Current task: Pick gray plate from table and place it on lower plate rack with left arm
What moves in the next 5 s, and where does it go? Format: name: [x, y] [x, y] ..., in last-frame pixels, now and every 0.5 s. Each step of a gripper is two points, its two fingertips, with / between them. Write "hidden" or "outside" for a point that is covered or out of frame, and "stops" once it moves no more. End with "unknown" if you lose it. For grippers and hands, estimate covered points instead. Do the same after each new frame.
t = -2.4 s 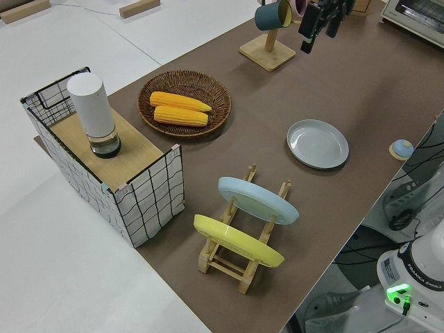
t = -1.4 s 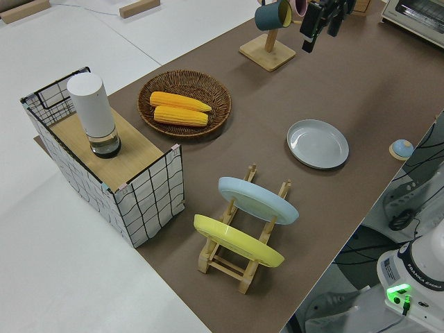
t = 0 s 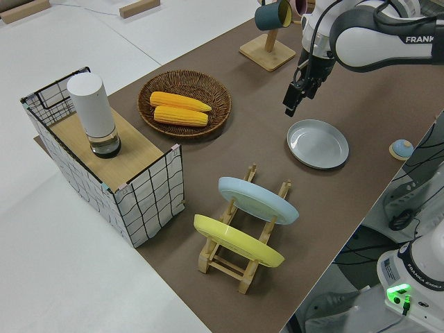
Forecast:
gray plate: [318, 144] [318, 144] [318, 144] [318, 144] [318, 144] [318, 142] [319, 140] [319, 137] [317, 134] [316, 130] [319, 116]
robot gripper: [289, 114]/[310, 97] [289, 130]/[309, 112] [288, 145]/[308, 128] [289, 155]/[307, 140] [290, 157]/[305, 144] [292, 156]/[303, 147] [295, 154]/[300, 148] [297, 150]/[299, 146] [298, 144]/[300, 140] [299, 139]/[301, 135] [301, 124]/[304, 120]

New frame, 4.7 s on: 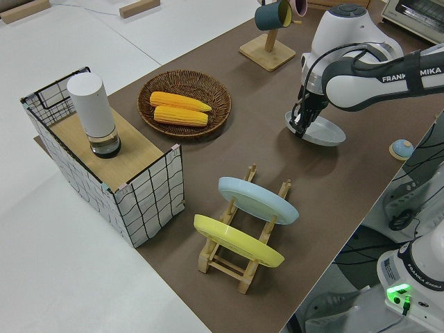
gray plate: [316, 128] [321, 106] [327, 83] [317, 90] [308, 97] [299, 110] [289, 124] [282, 135] [279, 144] [276, 152] [275, 159]
robot gripper: [299, 136]/[302, 132] [303, 113]/[306, 109] [307, 90]/[310, 86] [298, 94]/[300, 90] [288, 97]/[291, 94] [282, 105]/[284, 102] [275, 114]/[278, 110] [272, 122]/[274, 119] [274, 130]/[276, 127] [275, 138]/[278, 136] [278, 145]/[280, 142]

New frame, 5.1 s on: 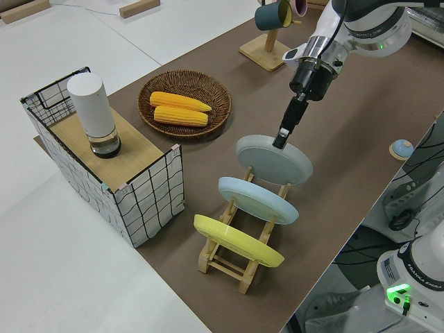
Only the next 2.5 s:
gray plate: [275, 160] [274, 167] stops
robot gripper: [278, 147]/[280, 144] [278, 154]/[280, 151] [276, 150]/[282, 143] [275, 145]/[285, 133] [283, 112]/[294, 101] [292, 77]/[302, 67]

